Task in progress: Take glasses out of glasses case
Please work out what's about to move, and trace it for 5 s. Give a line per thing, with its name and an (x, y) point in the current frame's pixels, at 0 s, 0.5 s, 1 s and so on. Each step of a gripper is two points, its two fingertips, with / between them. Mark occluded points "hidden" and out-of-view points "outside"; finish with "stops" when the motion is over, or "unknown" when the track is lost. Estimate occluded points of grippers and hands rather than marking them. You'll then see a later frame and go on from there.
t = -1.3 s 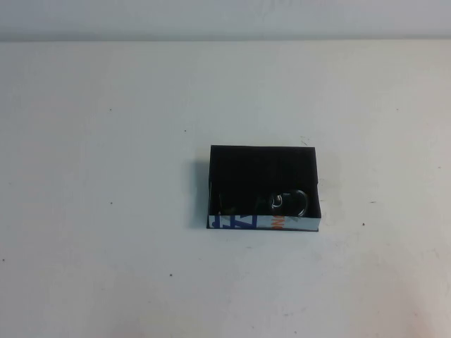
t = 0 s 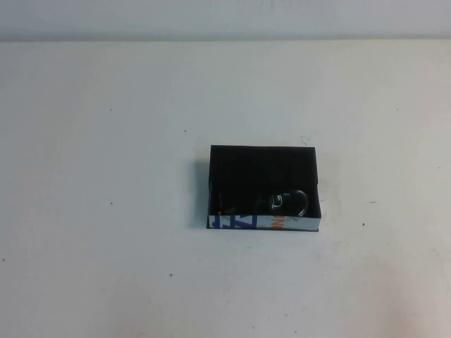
black-framed glasses: (264, 204) (264, 204) (264, 204) (264, 204) (265, 209) (266, 212) (266, 212) (266, 212) (265, 209) (264, 204) (282, 170)
robot's right gripper: outside outside outside outside (421, 117)/(421, 117) (300, 145)/(300, 145) (265, 196)/(266, 185) (262, 201)/(262, 184) (270, 200)/(272, 184) (263, 200)/(266, 184) (266, 170)/(266, 166)

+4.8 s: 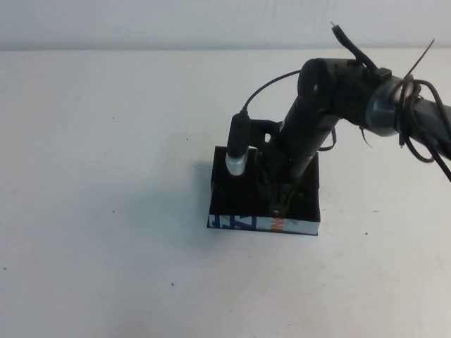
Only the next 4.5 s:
black-framed glasses: (264, 201) (309, 124) (338, 165) (366, 206) (389, 239) stops
robot's right gripper: (264, 191)/(265, 187) (316, 111)/(320, 110) (419, 227)/(423, 227) (412, 224)/(416, 225) (400, 214)/(419, 216) outside outside outside outside outside

